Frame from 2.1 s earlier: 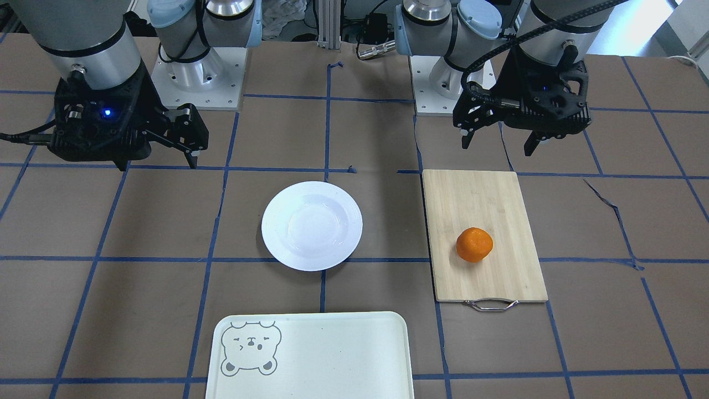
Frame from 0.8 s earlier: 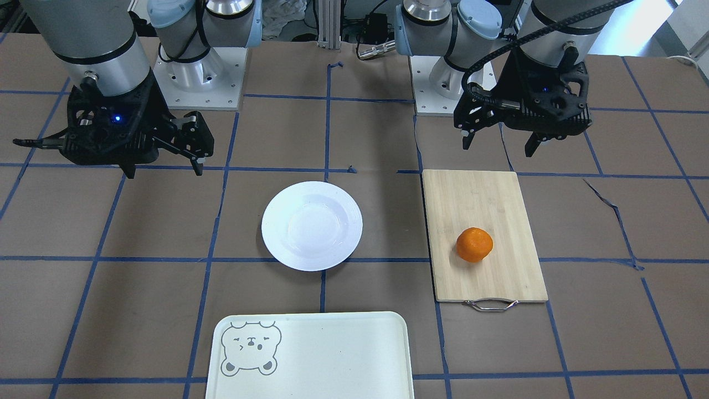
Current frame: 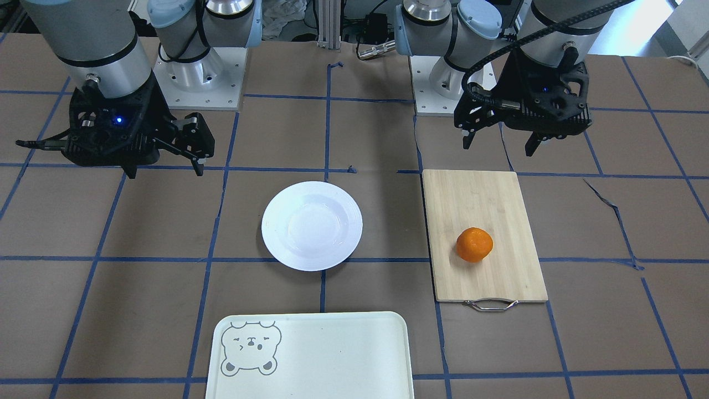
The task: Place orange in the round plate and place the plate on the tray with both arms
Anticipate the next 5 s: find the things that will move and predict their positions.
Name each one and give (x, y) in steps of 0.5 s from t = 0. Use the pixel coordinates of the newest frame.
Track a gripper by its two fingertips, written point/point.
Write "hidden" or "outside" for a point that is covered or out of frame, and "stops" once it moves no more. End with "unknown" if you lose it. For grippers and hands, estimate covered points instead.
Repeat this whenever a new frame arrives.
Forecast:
orange: (474, 245) (474, 245) (474, 245) (474, 245) (474, 245) (467, 244) (452, 241) (422, 236) (376, 228) (330, 220) (315, 217)
robot's left gripper: (525, 151)/(468, 146) (526, 150)/(469, 145) (529, 154)/(472, 149) (521, 200)/(471, 198) (505, 239)/(464, 242) (493, 242)/(456, 246) (483, 243)/(453, 247) (419, 224)/(388, 234) (338, 209)/(310, 221) (334, 210)/(300, 225) (381, 216)/(345, 237)
robot's right gripper: (201, 174)/(140, 176) (200, 174)/(139, 176) (200, 174)/(140, 175) (200, 174)/(140, 175) (203, 175)/(143, 177) (204, 177)/(145, 178) (204, 177)/(145, 178) (204, 177)/(145, 178) (204, 177)/(146, 178) (206, 181)/(148, 182) (229, 196)/(182, 200)

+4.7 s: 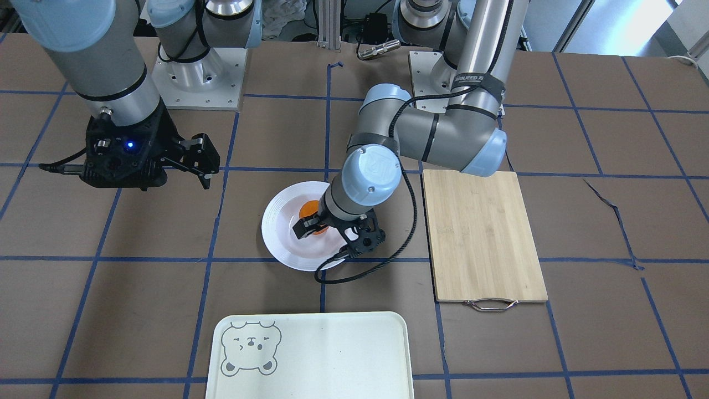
orange: (315, 217) (315, 217) (315, 217) (315, 217) (315, 217) (315, 217) (317, 225) (320, 234) (323, 242) (321, 293) (319, 355)
white round plate: (311, 226) (311, 226) (311, 226) (311, 226) (311, 226) (311, 226) (314, 234) (316, 242) (319, 250) (317, 298) (315, 356)
robot's left gripper: (341, 214)/(307, 231) (406, 206)/(368, 227) (463, 163)/(412, 170) (479, 156)/(427, 160) (498, 160)/(445, 163) (504, 155)/(452, 155) (500, 148)/(448, 148) (499, 145)/(447, 143) stops
robot's right gripper: (209, 186)/(153, 188) (247, 207)/(205, 212) (283, 217)/(252, 220) (290, 229)/(261, 230) (298, 231)/(270, 229) (299, 224)/(280, 223) (297, 224)/(292, 224) (297, 227)/(294, 227) (296, 238)/(294, 238) (291, 283)/(289, 283) (288, 366)/(285, 365)

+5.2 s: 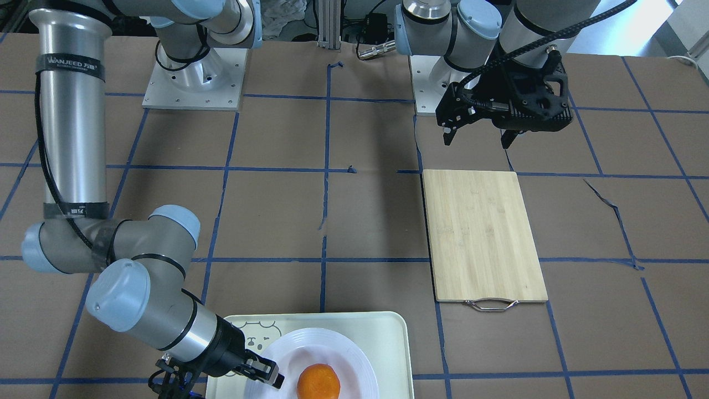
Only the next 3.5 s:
robot's right gripper: (284, 382)/(281, 381) (274, 381)/(272, 380) (265, 379)/(252, 370) (203, 369)/(160, 356) (131, 248)/(73, 242) (190, 169)/(127, 170) (206, 150)/(146, 153) (208, 143)/(148, 146)

